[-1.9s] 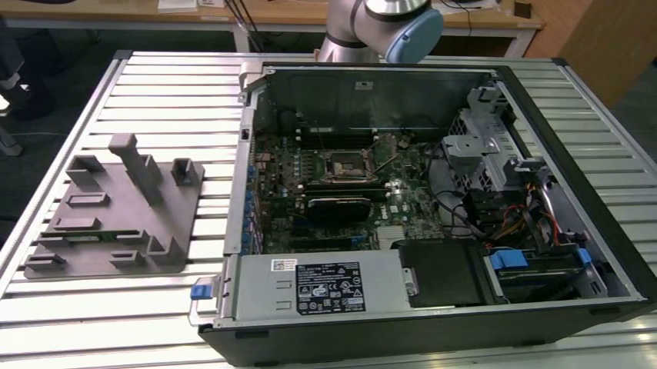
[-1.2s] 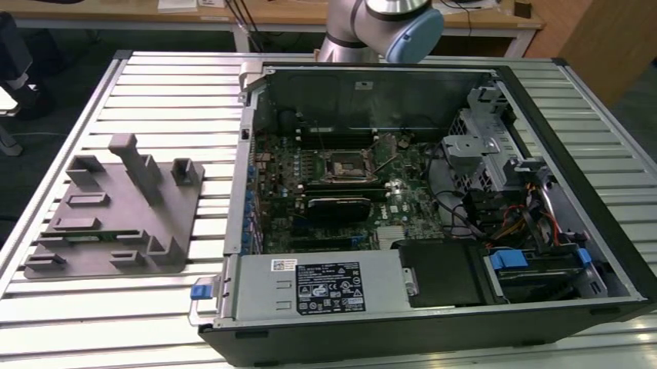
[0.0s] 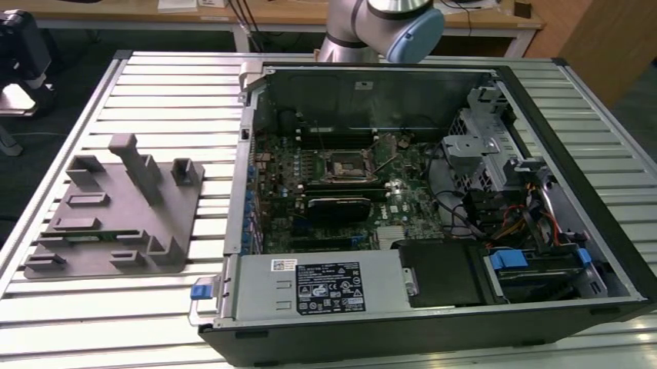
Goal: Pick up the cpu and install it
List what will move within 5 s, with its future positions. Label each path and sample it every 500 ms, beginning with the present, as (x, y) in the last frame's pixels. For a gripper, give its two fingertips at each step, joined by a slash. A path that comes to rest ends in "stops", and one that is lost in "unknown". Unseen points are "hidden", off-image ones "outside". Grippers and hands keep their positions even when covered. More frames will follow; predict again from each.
silver CPU chip: (13, 99) (18, 99) (23, 99) (27, 99) (31, 99) (35, 99) (39, 99) (42, 98) (46, 98) (50, 98) (54, 98)
gripper: (46, 101)/(5, 101) (50, 101)/(10, 101) (54, 101)/(14, 101) (58, 101)/(18, 100) (62, 101)/(22, 100) (66, 101)/(26, 100) (69, 101)/(30, 100) (72, 100)/(32, 100) (76, 100)/(36, 100) (79, 100)/(39, 100) (83, 100)/(43, 100)

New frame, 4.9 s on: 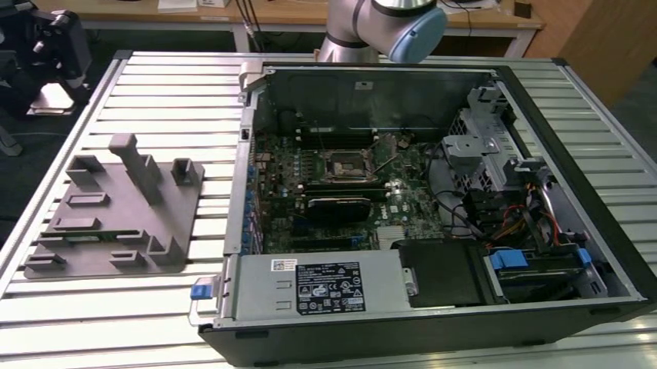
silver CPU chip: (53, 98) (56, 98) (60, 98) (63, 98) (66, 97) (70, 97) (74, 97) (78, 97) (84, 97) (90, 97) (96, 97)
gripper: (82, 100)/(42, 100) (86, 100)/(46, 100) (89, 100)/(49, 100) (92, 100)/(52, 100) (95, 100)/(55, 100) (98, 100)/(58, 100) (101, 100)/(61, 100) (105, 100)/(65, 99) (111, 100)/(72, 99) (119, 99)/(80, 99) (125, 99)/(86, 99)

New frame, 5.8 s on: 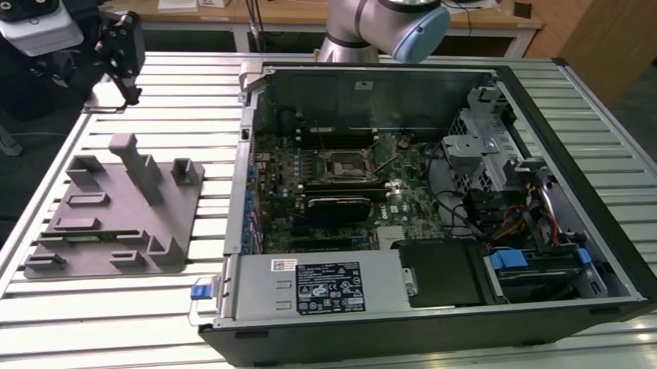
silver CPU chip: (106, 97) (110, 97) (115, 96) (118, 96) (122, 96) (125, 96) (128, 96) (132, 96) (135, 96) (138, 96) (141, 96)
gripper: (132, 99)/(93, 99) (136, 99)/(97, 99) (140, 99)/(101, 99) (144, 99)/(105, 99) (147, 99)/(108, 99) (151, 99)/(112, 99) (154, 99)/(116, 99) (158, 99)/(119, 98) (160, 99)/(122, 98) stops

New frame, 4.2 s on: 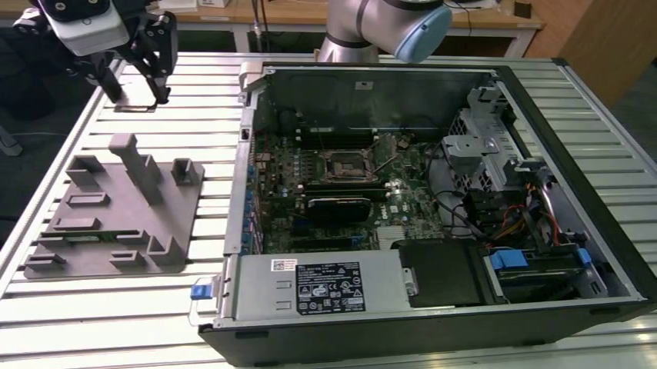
silver CPU chip: (137, 96) (139, 96) (142, 96) (145, 96) (149, 96) (151, 96) (153, 95) (157, 95) (161, 95) (165, 95) (169, 95)
gripper: (161, 99)/(123, 98) (164, 99)/(125, 98) (167, 98)/(128, 98) (171, 98)/(132, 98) (173, 98)/(135, 98) (175, 98)/(136, 98) (178, 98)/(140, 98) (182, 98)/(144, 98) (186, 98)/(148, 98) (190, 98)/(152, 98) (194, 98)/(156, 97)

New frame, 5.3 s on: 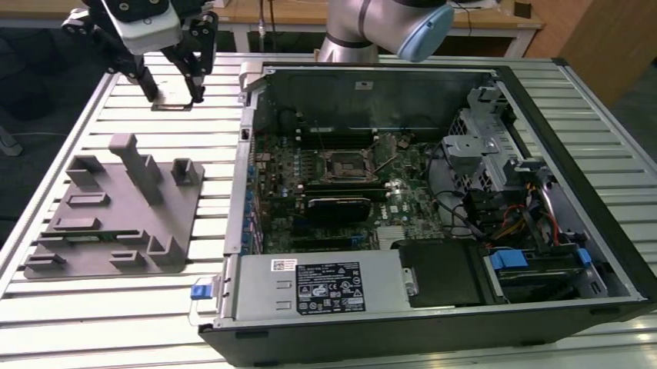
silver CPU chip: (171, 95) (177, 95) (182, 95) (188, 95) (195, 94) (206, 93) (216, 93) (226, 92) (238, 91) (249, 91) (260, 91)
gripper: (196, 98)/(158, 97) (201, 97)/(163, 97) (205, 97)/(167, 97) (211, 97)/(173, 97) (219, 96)/(181, 96) (227, 96)/(190, 96) (238, 96)/(201, 95) (248, 95)/(211, 95) (258, 95)/(221, 94) (269, 94)/(232, 94) (280, 94)/(244, 93)

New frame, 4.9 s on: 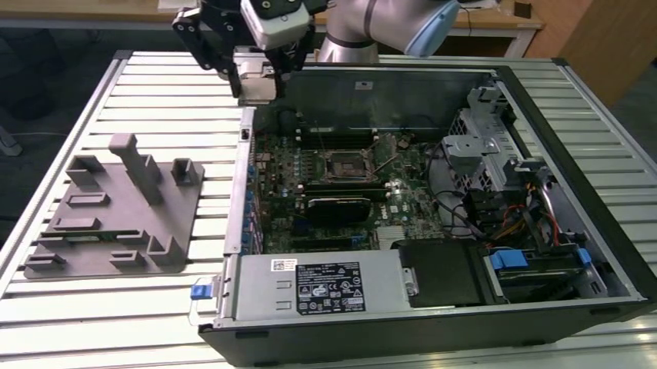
silver CPU chip: (258, 90) (269, 92) (283, 95) (301, 100) (318, 105) (326, 108) (334, 112) (338, 114) (344, 117) (349, 119) (351, 123)
gripper: (278, 94)/(242, 93) (289, 95)/(253, 94) (300, 98)/(265, 97) (322, 104)/(287, 103) (334, 108)/(300, 107) (343, 112)/(309, 111) (349, 115)/(316, 114) (353, 117)/(321, 116) (358, 119)/(327, 118) (364, 122)/(334, 120) (365, 125)/(336, 124)

